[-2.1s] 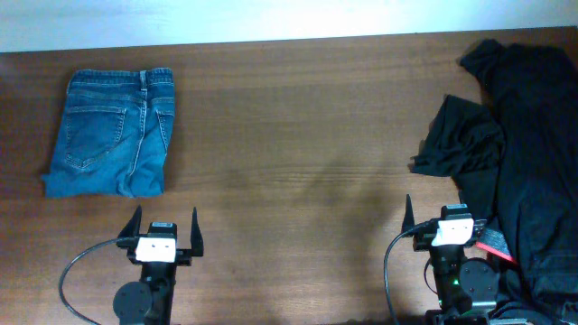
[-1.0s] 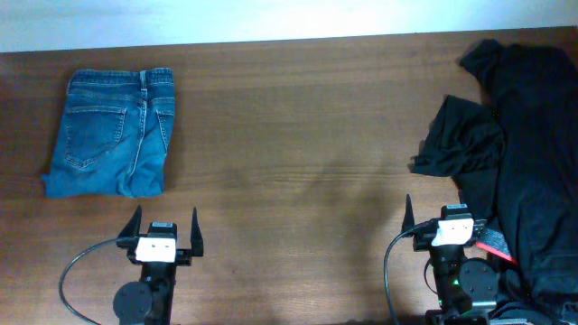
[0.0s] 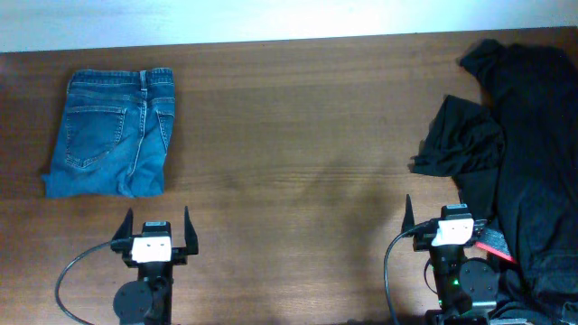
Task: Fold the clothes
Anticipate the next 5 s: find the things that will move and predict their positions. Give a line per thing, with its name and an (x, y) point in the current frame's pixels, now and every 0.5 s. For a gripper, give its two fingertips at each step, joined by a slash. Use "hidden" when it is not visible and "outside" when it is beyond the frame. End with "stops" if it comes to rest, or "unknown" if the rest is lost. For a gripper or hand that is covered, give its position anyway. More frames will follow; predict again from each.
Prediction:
black trousers: (540, 164) (540, 164) (540, 164) (540, 164) (540, 164) (540, 164) (540, 164) (538, 147) (502, 116) (437, 104) (424, 100)
black shorts with grey and red waistband: (480, 173) (480, 173) (480, 173) (480, 173) (480, 173) (480, 173) (480, 173) (484, 176) (489, 184) (490, 190) (489, 190)
robot's left gripper: (131, 210)/(183, 208) (127, 209)/(180, 206) (112, 193)/(170, 189) (131, 153)/(183, 156) (129, 132)/(183, 135) (136, 134)/(186, 135) stops
robot's right gripper: (409, 197)/(458, 192) (411, 195)/(460, 193) (422, 182)/(474, 179) (449, 182)/(503, 197) (521, 221)/(550, 271) (550, 267)/(556, 320) (549, 281)/(551, 311) (540, 241)/(541, 241) (425, 64)/(425, 64) (311, 108)/(311, 108) (292, 99)/(293, 98)

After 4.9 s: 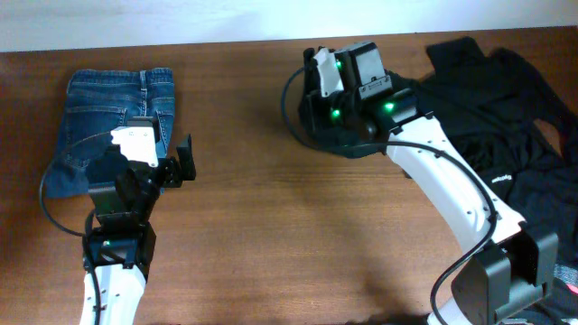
black trousers: (433, 104) (384, 83) (351, 115) (345, 122) (345, 122) (345, 122) (345, 122) (343, 123) (331, 116) (319, 125) (316, 129)
black shorts with grey and red waistband: (490, 190) (486, 192) (486, 192) (478, 192) stops
robot's left gripper: (136, 134)/(186, 134) (136, 134)/(186, 134) (133, 126)/(184, 127) (134, 106)/(186, 111) (162, 85)/(204, 80) (218, 54)/(252, 47) (244, 101)/(274, 94) (267, 102)/(267, 102) (249, 56)/(250, 56) (202, 102)/(238, 101) (200, 63)/(241, 61)
robot's right gripper: (300, 106)/(301, 106) (269, 49)/(270, 49) (294, 122)/(308, 116) (382, 103)/(413, 102) (448, 116)/(482, 124) (446, 121)/(481, 129) stops

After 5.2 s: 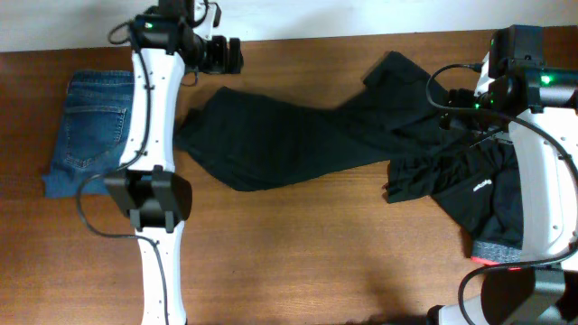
black trousers: (316, 129) (316, 129) (316, 129) (317, 128) (320, 126) (324, 128) (314, 144) (302, 160) (297, 167) stops
black shorts with grey and red waistband: (474, 193) (474, 193) (474, 193) (474, 193) (474, 193) (474, 193) (474, 193) (478, 194) (483, 195) (487, 196) (493, 197)
robot's left gripper: (204, 62)/(244, 60) (228, 100)/(264, 89) (240, 108)/(264, 100) (240, 102)/(240, 102) (239, 83)/(239, 83) (227, 106)/(227, 106) (200, 196)/(200, 196) (204, 251)/(204, 251) (186, 248)/(232, 242) (181, 201)/(223, 190) (183, 178)/(223, 166)
robot's right gripper: (445, 120)/(482, 129) (445, 120)/(482, 129) (445, 120)/(483, 129) (445, 120)/(483, 129) (443, 121)/(484, 130) (443, 121)/(484, 130) (443, 124)/(484, 133) (434, 126)/(475, 135) (404, 120)/(439, 129) (401, 115)/(435, 122) (389, 115)/(420, 120)

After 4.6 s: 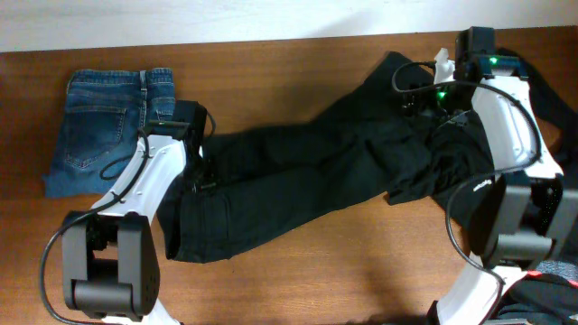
black trousers: (297, 167) (297, 167) (306, 164) (337, 154) (328, 155) (319, 156) (314, 157) stops
black shorts with grey and red waistband: (488, 196) (494, 198) (499, 200) (513, 214) (511, 212) (509, 210) (508, 209) (508, 209) (516, 209) (522, 209) (522, 209)
robot's left gripper: (181, 193)/(223, 182) (183, 178)/(223, 166) (183, 178)/(224, 166) (190, 162)/(229, 151) (187, 142)/(226, 130) (187, 142)/(226, 130) (187, 142)/(226, 130) (187, 143)/(226, 131) (186, 148)/(226, 136) (186, 149)/(226, 137) (185, 161)/(225, 149)
robot's right gripper: (399, 111)/(434, 118) (388, 122)/(416, 127) (408, 127)/(435, 140) (451, 139)/(477, 159) (432, 132)/(463, 145) (421, 91)/(444, 100) (461, 123)/(467, 125) (451, 151)/(455, 153) (518, 152)/(524, 156) (560, 123)/(567, 128) (447, 126)/(473, 132)

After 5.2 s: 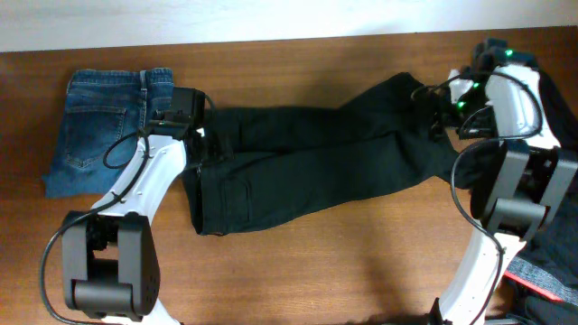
black trousers: (314, 157) (314, 157) (318, 153) (323, 150) (327, 146) (327, 146) (327, 146) (327, 146) (327, 146) (327, 144) (330, 124)
robot's left gripper: (185, 161)/(225, 149) (185, 161)/(225, 149) (184, 161)/(224, 149) (183, 160)/(223, 148) (182, 183)/(223, 172) (210, 175)/(241, 167) (214, 196)/(240, 189) (226, 227)/(253, 219) (227, 239)/(254, 231) (245, 224)/(245, 224) (192, 140)/(192, 140)
robot's right gripper: (431, 135)/(460, 137) (436, 156)/(438, 156) (442, 149)/(442, 149) (462, 111)/(462, 112) (463, 101)/(463, 101) (463, 101)/(463, 101) (463, 101)/(463, 101) (463, 101)/(463, 101) (463, 102)/(463, 102) (463, 103)/(463, 103) (464, 94)/(465, 94)

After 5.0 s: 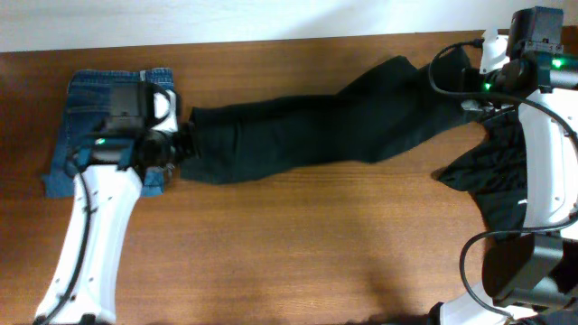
black trousers: (330, 124) (314, 97) (304, 97) (295, 103) (294, 105) (295, 111) (302, 120) (313, 132) stops
robot's left gripper: (192, 140)/(192, 140) (175, 83)/(176, 83) (176, 86)/(178, 86) (177, 92)/(178, 92) (177, 93)/(178, 93) (167, 112)/(189, 105) (166, 101)/(189, 94) (211, 103)/(234, 102) (223, 106)/(245, 108) (211, 110)/(232, 111) (205, 115)/(227, 115)
robot's right gripper: (464, 94)/(465, 94) (456, 75)/(456, 75) (431, 49)/(435, 49) (389, 84)/(411, 89) (382, 80)/(414, 88) (390, 96)/(424, 103) (403, 125)/(438, 136) (408, 156)/(445, 169) stops

